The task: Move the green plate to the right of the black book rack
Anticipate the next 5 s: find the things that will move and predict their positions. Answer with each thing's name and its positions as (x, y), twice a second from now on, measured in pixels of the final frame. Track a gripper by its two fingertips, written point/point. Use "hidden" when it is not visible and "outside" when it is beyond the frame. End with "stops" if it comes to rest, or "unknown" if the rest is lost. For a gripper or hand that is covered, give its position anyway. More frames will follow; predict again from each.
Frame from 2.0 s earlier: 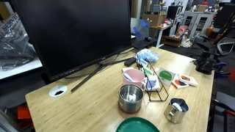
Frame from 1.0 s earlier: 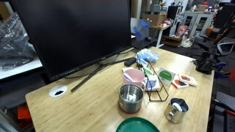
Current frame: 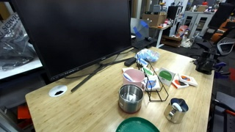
gripper: (211, 32)/(206, 38) (195, 35)/(192, 44) (195, 35)/(191, 43) (170, 52)/(172, 65) (160, 63)/(165, 78) (160, 69)/(164, 85) (156, 99)/(159, 119) (155, 106)/(156, 125) (156, 113)/outside (152, 115)/outside (151, 115)/(149, 129)

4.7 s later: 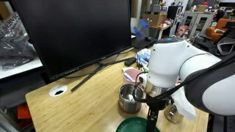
green plate: (138, 131) (138, 131) (139, 131) (140, 131) (141, 131) (141, 131) (142, 131) (142, 131) (141, 131) (140, 129) (143, 117)
gripper: (152, 114)/(149, 131) (150, 117)/(149, 127) (149, 120)/(148, 124) (148, 121)/(148, 123) (148, 125)/(148, 127) (148, 131)/outside outside (146, 129)/(146, 131) (145, 126)/(145, 128) (143, 117)/(143, 118) (148, 90)/(148, 91)

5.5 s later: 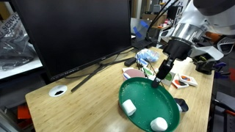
green plate: (149, 105) (150, 106) (154, 95) (159, 85) (162, 77) (163, 75) (164, 71) (166, 66) (169, 65) (172, 63) (175, 62)
white marshmallow: (129, 107) (130, 108) (135, 95) (141, 82) (145, 74) (147, 71) (149, 67) (152, 61) (156, 60) (160, 58) (165, 57)
white marshmallow: (159, 125) (160, 125) (159, 110) (157, 94) (157, 82) (156, 79) (157, 73) (157, 67) (160, 64) (162, 60) (165, 58)
gripper: (154, 86)/(154, 86) (155, 86)/(155, 86) (159, 83)/(159, 83) (173, 81)/(172, 81) (176, 72)/(175, 72) (176, 73)/(176, 72) (177, 71)/(176, 70) (180, 68)/(179, 67) (183, 68)/(182, 67) (187, 67)/(186, 67) (189, 66)/(188, 65)

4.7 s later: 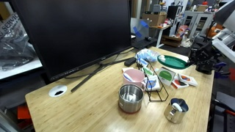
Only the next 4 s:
green plate: (173, 62) (176, 61) (176, 66) (173, 69) (170, 70) (168, 70) (167, 69) stops
white marshmallow: (162, 57) (166, 57) (165, 62) (163, 65) (160, 66) (159, 66) (157, 66) stops
white marshmallow: (163, 59) (166, 57) (166, 62) (164, 65) (162, 65) (161, 65) stops
gripper: (187, 67)/(186, 66) (191, 67)/(190, 66) (191, 72)/(190, 71) (188, 75)/(187, 74) (183, 74)/(183, 73) (181, 73)/(177, 70) (181, 70)/(173, 62) (181, 60)/(173, 50) (182, 63)/(174, 52)

